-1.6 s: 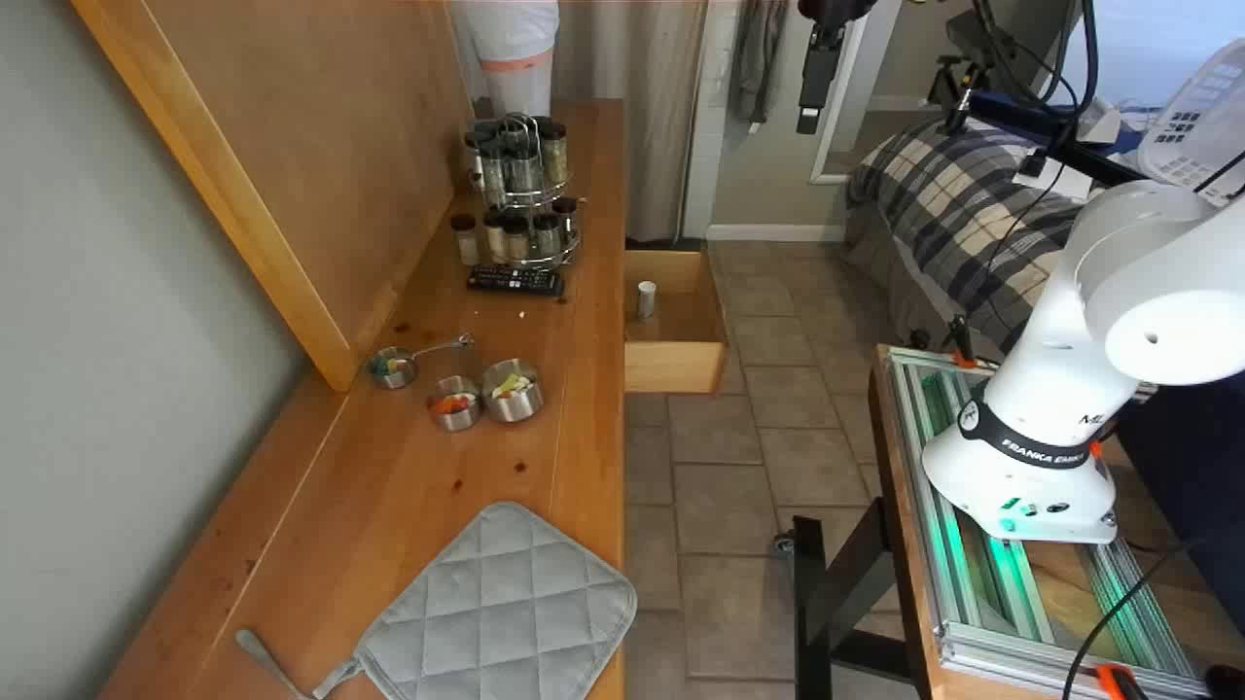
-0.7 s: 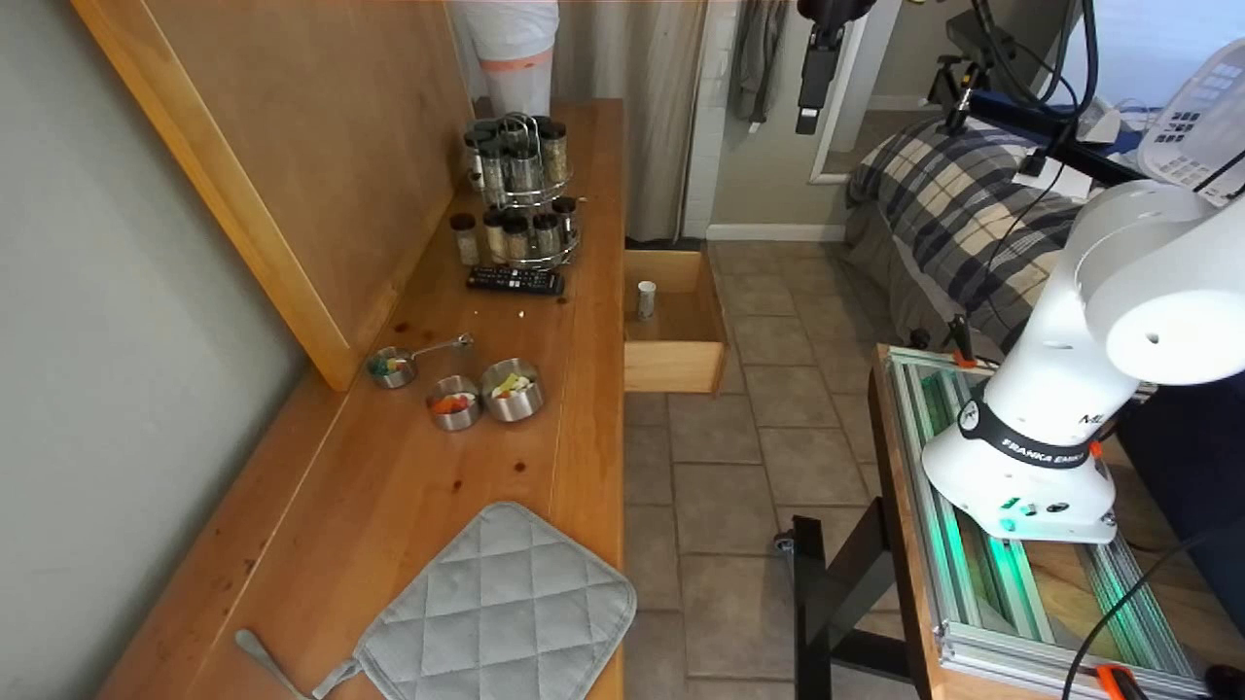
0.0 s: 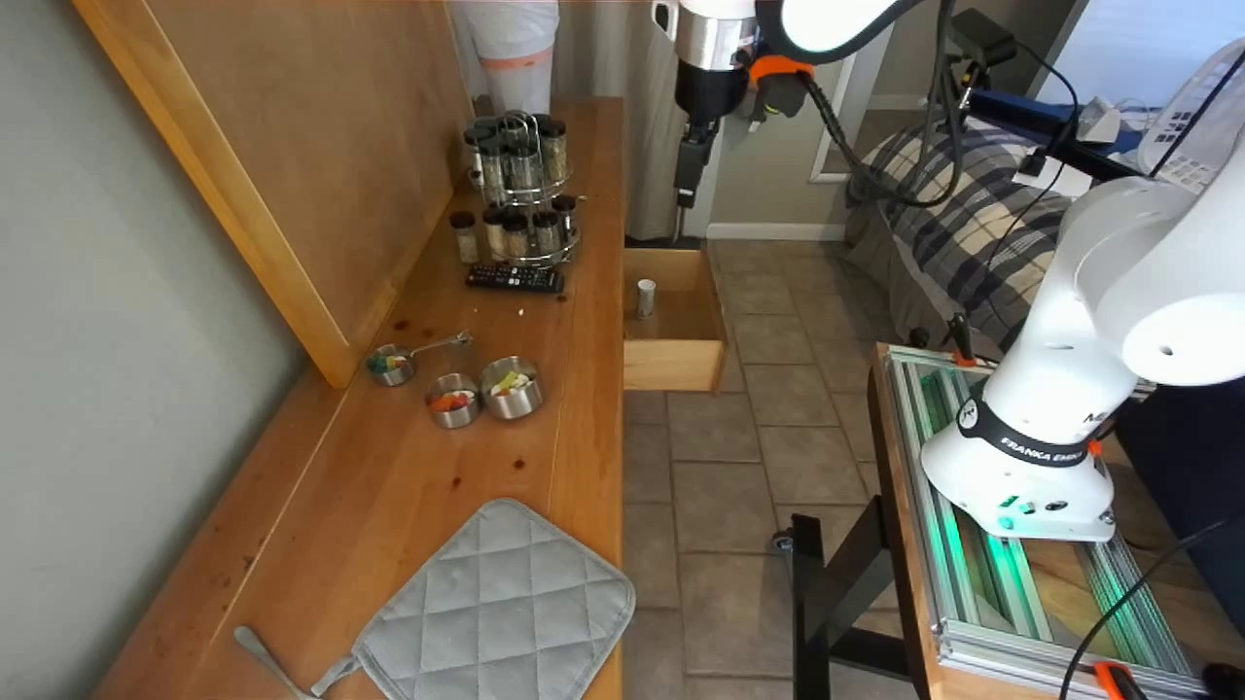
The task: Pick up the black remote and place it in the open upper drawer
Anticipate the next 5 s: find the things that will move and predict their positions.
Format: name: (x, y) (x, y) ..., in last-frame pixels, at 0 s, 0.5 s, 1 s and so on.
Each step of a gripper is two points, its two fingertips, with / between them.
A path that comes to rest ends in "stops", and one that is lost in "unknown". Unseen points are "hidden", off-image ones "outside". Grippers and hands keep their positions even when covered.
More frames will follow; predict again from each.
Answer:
gripper: (701, 163)/(686, 203) (613, 203)/(592, 238) (582, 218)/(559, 252) (581, 216)/(557, 251) (580, 243)/(554, 275) (570, 264)/(544, 294) (557, 269)/(531, 298) (551, 272)/(526, 299) (540, 283)/(525, 299) (534, 288)/(520, 302) (533, 292)/(520, 306)

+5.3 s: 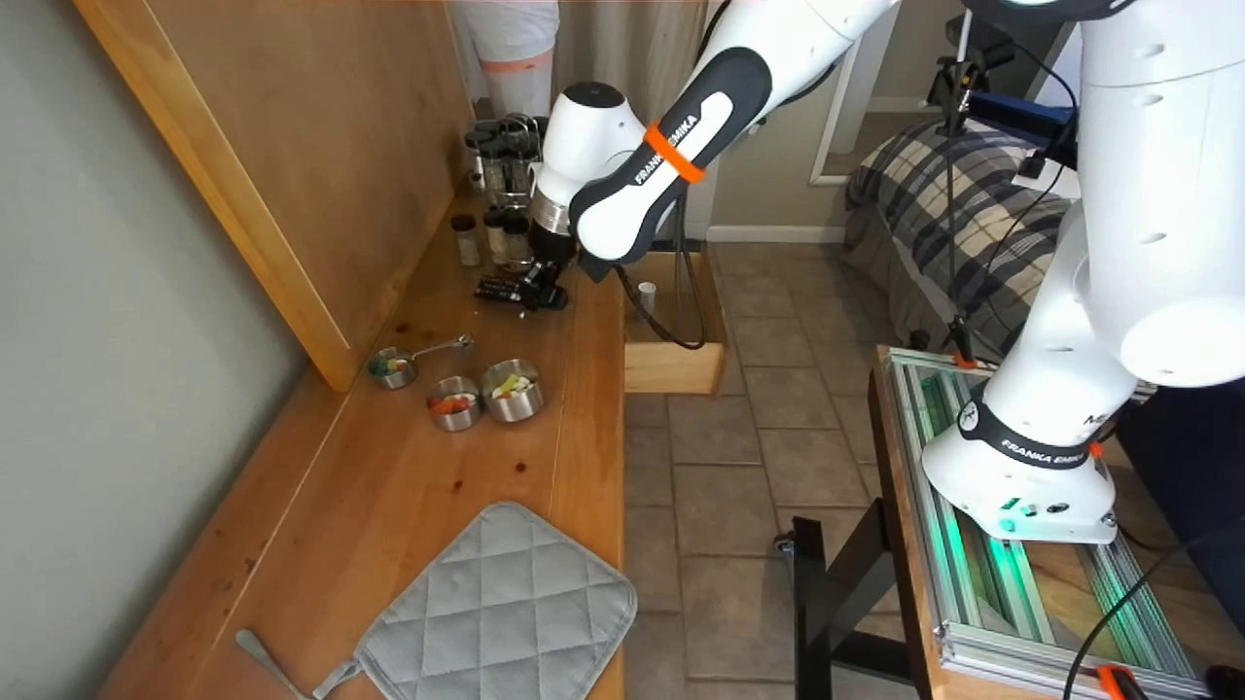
black remote: (521, 294) (571, 290) (645, 250) (691, 222) (697, 243) (695, 251) (686, 262) (663, 290) (640, 313) hidden hidden
gripper: (544, 293)/(531, 307) (592, 289)/(579, 303) (668, 252)/(651, 262) (715, 224)/(695, 228) (716, 254)/(696, 255) (709, 259)/(689, 260) (702, 275)/(682, 277) (680, 303)/(661, 305) (652, 323)/(634, 327) (631, 336)/(615, 340) (629, 346)/(612, 349)

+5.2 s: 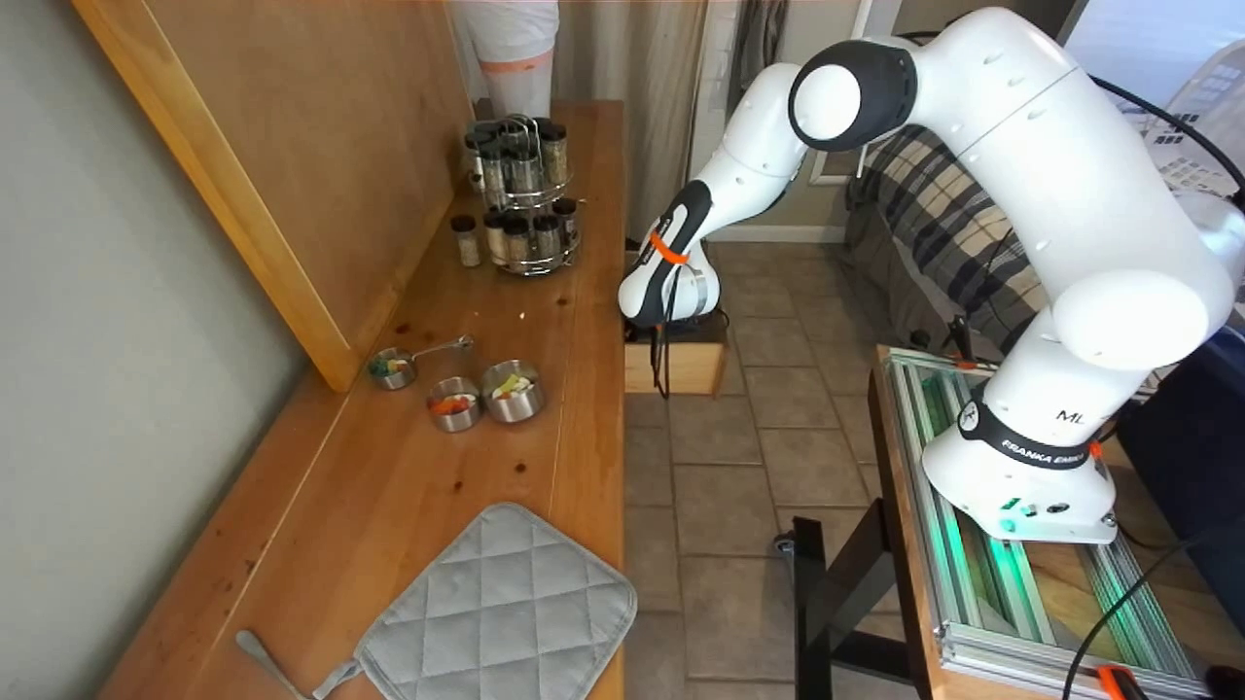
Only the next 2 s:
gripper: (629, 344)/(610, 347) (650, 332)/(617, 338) (669, 313)/(638, 323) (686, 290)/(658, 308) (701, 260)/(677, 285)

